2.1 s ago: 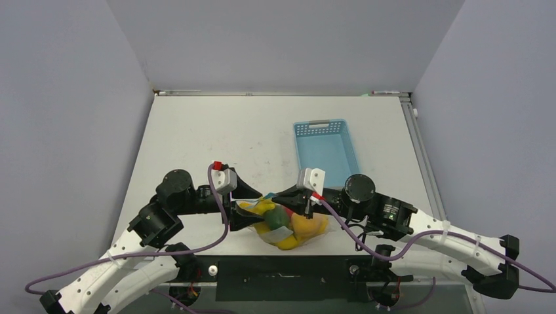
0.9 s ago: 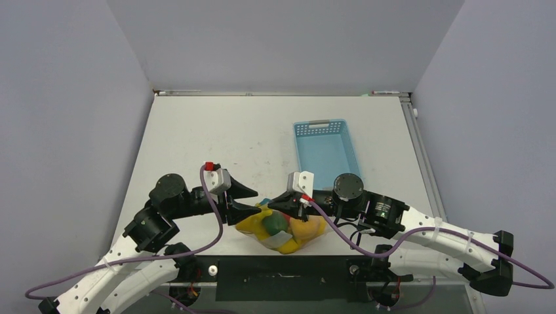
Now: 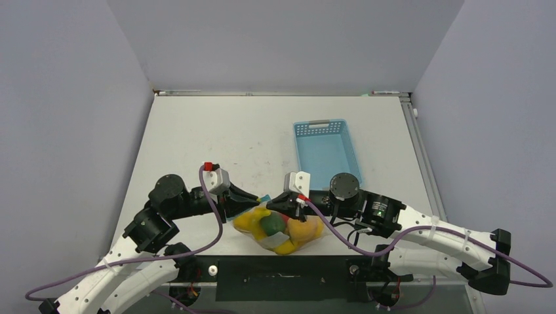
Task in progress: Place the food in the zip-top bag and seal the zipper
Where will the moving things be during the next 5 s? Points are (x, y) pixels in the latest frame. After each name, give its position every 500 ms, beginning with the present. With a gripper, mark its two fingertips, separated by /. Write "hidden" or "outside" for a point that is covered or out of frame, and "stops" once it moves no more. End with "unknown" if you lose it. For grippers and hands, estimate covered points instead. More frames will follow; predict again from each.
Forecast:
clear zip-top bag of toy fruit: (278, 226) (278, 226) (281, 226) (278, 226) (272, 227) (260, 227) (261, 228) (266, 228) (283, 224) (285, 220) (286, 212)
right gripper: (267, 203)/(267, 207) (267, 204)/(267, 207) (267, 205)/(267, 208) (267, 204)/(267, 208) (267, 201)/(267, 210) (265, 197)/(264, 215) (263, 205)/(263, 215) (264, 207)/(264, 212) (271, 202)/(271, 205) (282, 192)/(281, 196) (296, 181)/(295, 185)

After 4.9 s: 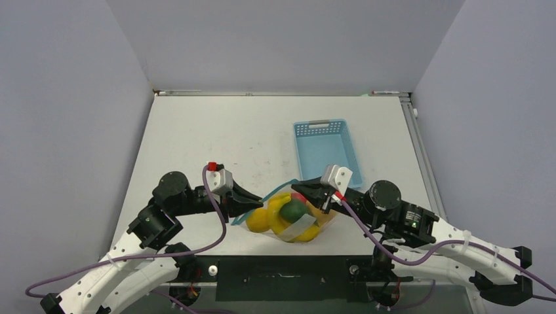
clear zip-top bag of toy fruit: (287, 214) (286, 207) (285, 206) (257, 217) (265, 225) (261, 225) (259, 232) (258, 231) (263, 227) (274, 222) (271, 221)
left gripper: (262, 200)/(263, 205) (262, 199)/(263, 204) (262, 202)/(262, 206) (261, 204)/(262, 209) (261, 207)/(262, 211) (261, 211)/(261, 215) (260, 215)/(260, 220) (259, 215)/(260, 222) (259, 209)/(260, 221) (258, 200)/(260, 222) (260, 196)/(263, 216)
right gripper: (292, 184)/(291, 187) (307, 174)/(305, 177) (300, 171)/(298, 174) (302, 163)/(292, 184) (287, 173)/(284, 206) (278, 174)/(274, 222) (266, 201)/(268, 221) (264, 211)/(265, 217) (267, 208)/(267, 211) (273, 202)/(274, 205) (274, 201)/(274, 205)

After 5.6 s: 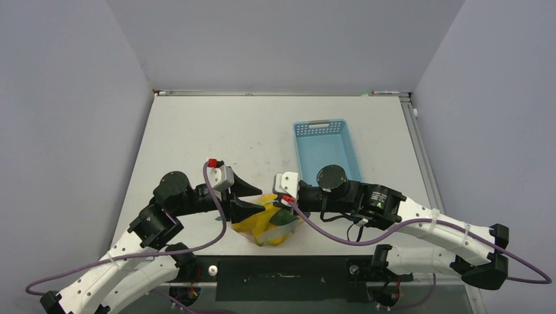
clear zip-top bag of toy fruit: (267, 220) (266, 221) (265, 220) (268, 217) (276, 211) (284, 203) (292, 196) (293, 193) (289, 196) (284, 209) (275, 212)
left gripper: (262, 192)/(266, 208) (264, 197)/(265, 207) (265, 200)/(265, 206) (264, 200)/(265, 204) (262, 197)/(263, 202) (259, 194)/(260, 199) (257, 191)/(258, 196) (254, 188)/(257, 197) (247, 181)/(255, 203) (243, 177)/(256, 205) (249, 181)/(260, 209)
right gripper: (275, 200)/(275, 204) (274, 201)/(274, 204) (274, 201)/(274, 205) (277, 198)/(277, 202) (284, 192)/(283, 195) (293, 183)/(293, 187) (302, 174)/(301, 177) (305, 171)/(303, 175) (298, 176)/(296, 179) (286, 188)/(285, 192) (279, 193)/(278, 196)

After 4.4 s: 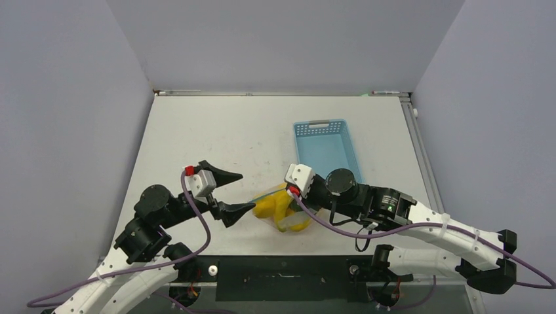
clear zip-top bag of toy fruit: (286, 208) (277, 212) (268, 215) (266, 212) (265, 210) (263, 205) (255, 180) (246, 164) (243, 162) (253, 167) (258, 174)
left gripper: (242, 176)/(255, 205) (248, 180)/(259, 208) (254, 184)/(262, 212) (254, 186)/(261, 205) (255, 188)/(259, 198) (254, 187)/(256, 190) (244, 165)/(246, 169) (243, 148)/(245, 152) (252, 143)/(255, 146) (264, 162)/(267, 167) (264, 166)/(272, 177)
right gripper: (288, 187)/(287, 191) (280, 192)/(279, 195) (273, 196)/(272, 199) (276, 189)/(273, 198) (278, 182)/(275, 196) (285, 173)/(279, 193) (311, 162)/(295, 183) (330, 158)/(307, 179) (343, 156)/(316, 177) (347, 156)/(318, 175) (338, 159)/(310, 177)

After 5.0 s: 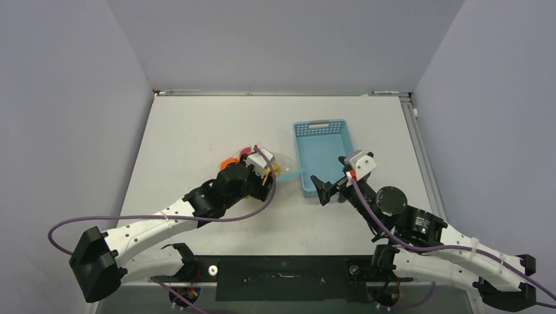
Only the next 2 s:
clear zip-top bag of toy fruit: (258, 173) (262, 188) stops
left gripper: (265, 167)/(273, 177) (242, 155)/(266, 170) (225, 152)/(254, 167) (205, 147)/(235, 164) (202, 147)/(229, 166)
right gripper: (339, 159)/(311, 177) (328, 164)/(300, 182) (331, 156)/(291, 173) (363, 134)/(316, 157) (380, 143)/(335, 157)

